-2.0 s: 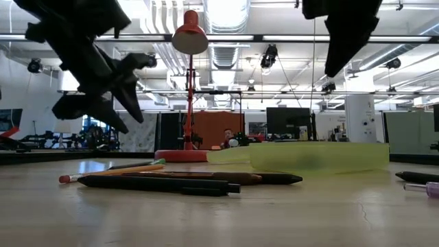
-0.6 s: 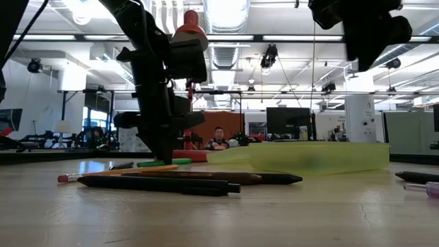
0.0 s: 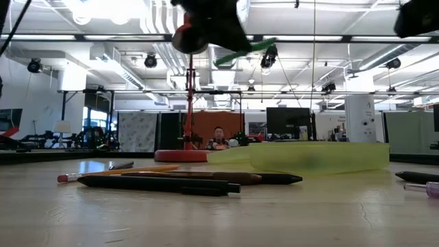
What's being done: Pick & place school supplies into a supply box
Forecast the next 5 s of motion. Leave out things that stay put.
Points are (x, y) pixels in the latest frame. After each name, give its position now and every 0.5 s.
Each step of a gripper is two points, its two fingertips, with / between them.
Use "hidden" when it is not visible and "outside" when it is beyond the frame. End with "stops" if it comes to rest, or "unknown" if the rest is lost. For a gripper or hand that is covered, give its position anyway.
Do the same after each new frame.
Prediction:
robot's left gripper: (249, 54)/(249, 54) (296, 110)/(299, 109) (269, 108)/(274, 107) (182, 88)/(187, 86) (115, 139)/(121, 136) (111, 140)/(118, 137) (111, 140)/(117, 138) (110, 141)/(116, 138) (111, 140)/(117, 138) (116, 135)/(122, 132) (164, 107)/(169, 102)
robot's right gripper: outside outside outside outside (429, 22)/(430, 42) outside outside outside (316, 85)/(320, 87) (309, 102)/(320, 107) (380, 87)/(393, 86)

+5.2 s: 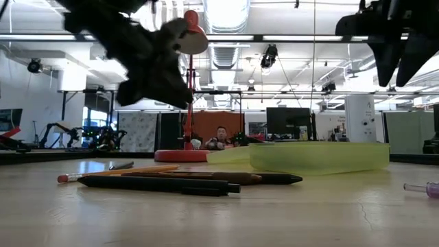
purple pen: (426, 189) (426, 189) (426, 189) (426, 189) (426, 189) (426, 189) (426, 188) (425, 188) (425, 188) hidden (339, 91)
robot's left gripper: (189, 107)/(193, 103) (248, 147)/(251, 148) (248, 133)/(251, 133) (208, 128)/(210, 129) (131, 146)/(139, 144) (104, 161)/(126, 155) (105, 161)/(126, 155) (106, 160)/(125, 156) (104, 161)/(122, 157) (106, 161)/(123, 157) (116, 154)/(133, 149)
robot's right gripper: (384, 87)/(398, 87) (396, 83)/(412, 83) (409, 82)/(426, 83) (409, 84)/(425, 84) (405, 87)/(422, 87) (405, 88)/(420, 90) outside outside outside (413, 59)/(413, 59) (337, 114)/(334, 113)

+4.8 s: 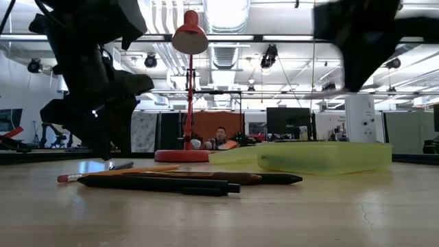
dark gray pen: (121, 166) (121, 166) (121, 166) (117, 167) (160, 124) (198, 88) hidden hidden hidden hidden hidden
robot's left gripper: (109, 159)/(127, 154) (119, 149)/(139, 142) (114, 159)/(136, 154) (107, 184)/(121, 185) (121, 170)/(122, 170) (234, 80)/(234, 80) (313, 114)/(314, 114) (281, 139)/(290, 137) (179, 104)/(189, 99) (146, 127)/(157, 121) (141, 128)/(152, 121)
robot's right gripper: (353, 92)/(352, 92) (352, 137)/(340, 134) (359, 115)/(351, 111) (354, 99)/(354, 99) (347, 87)/(350, 89) (347, 36)/(352, 39) (376, 15)/(382, 22) (379, 19)/(384, 25) (372, 39)/(377, 43) (357, 79)/(359, 79) (326, 57)/(320, 65)

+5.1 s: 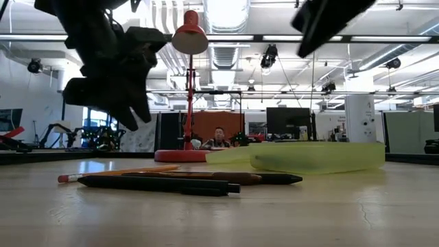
black pen: (246, 178) (246, 178) (254, 173) (263, 167) (296, 138) (321, 125) (327, 135) hidden hidden hidden hidden
orange pencil with eraser: (118, 173) (118, 173) (118, 173) (118, 173) (118, 173) (118, 173) (118, 173) (118, 173) (118, 173) (174, 171) (230, 169)
translucent yellow-green supply box: (296, 158) (296, 158) (296, 158) (296, 158) (296, 158) (296, 158) (296, 158) (296, 158) (296, 158) (305, 158) (315, 158)
robot's left gripper: (135, 129)/(146, 123) (113, 132)/(119, 127) (103, 134)/(107, 132) (99, 135)/(102, 134) (99, 136)/(103, 135) (100, 136)/(107, 133) (121, 130)/(131, 123) (134, 153)/(147, 147) (132, 184)/(142, 185) (158, 182)/(158, 183) (266, 86)/(267, 85)
robot's right gripper: (312, 47)/(303, 56) (276, 119)/(269, 121) (278, 195)/(276, 188) (280, 178)/(280, 177) (334, 71)/(334, 70) (349, 133)/(347, 131) (347, 119)/(338, 114) (348, 102)/(337, 95) (354, 104)/(345, 99) outside outside

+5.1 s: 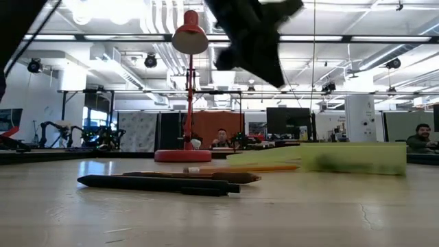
orange pencil with eraser: (241, 169) (241, 169) (240, 169) (244, 169) (253, 170) (206, 150) (174, 99) (182, 167) stops
translucent yellow-green supply box: (317, 158) (317, 158) (317, 158) (322, 158) (336, 158) (342, 158) stops
robot's left gripper: (280, 86)/(280, 86) (242, 135)/(242, 135) (211, 140)/(217, 137) (205, 166)/(211, 168) (210, 223)/(211, 224) (132, 172)/(132, 172) (137, 107)/(137, 107) (191, 77)/(191, 77) (163, 127)/(165, 126) (137, 157)/(139, 156) (125, 178)/(127, 178)
robot's right gripper: outside outside outside outside outside outside outside outside outside (377, 68)/(386, 79) (275, 46)/(282, 56)

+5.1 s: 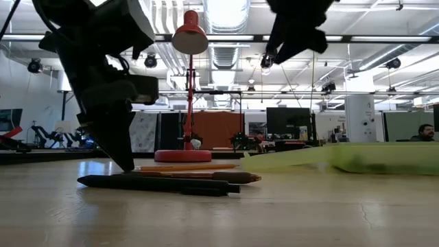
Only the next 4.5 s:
robot's left gripper: (125, 177)/(127, 178) (100, 173)/(100, 174) (99, 137)/(99, 136) (113, 117)/(113, 117) (114, 115)/(114, 115) (118, 112)/(118, 112) (117, 112)/(117, 112) (113, 117)/(114, 116) (115, 135)/(119, 135) (113, 147)/(115, 146)
robot's right gripper: (268, 53)/(275, 63) (241, 85)/(246, 92) (229, 111)/(231, 113) (226, 144)/(226, 144) (233, 152)/(233, 152) (238, 159)/(238, 159) (235, 165)/(235, 165) stops

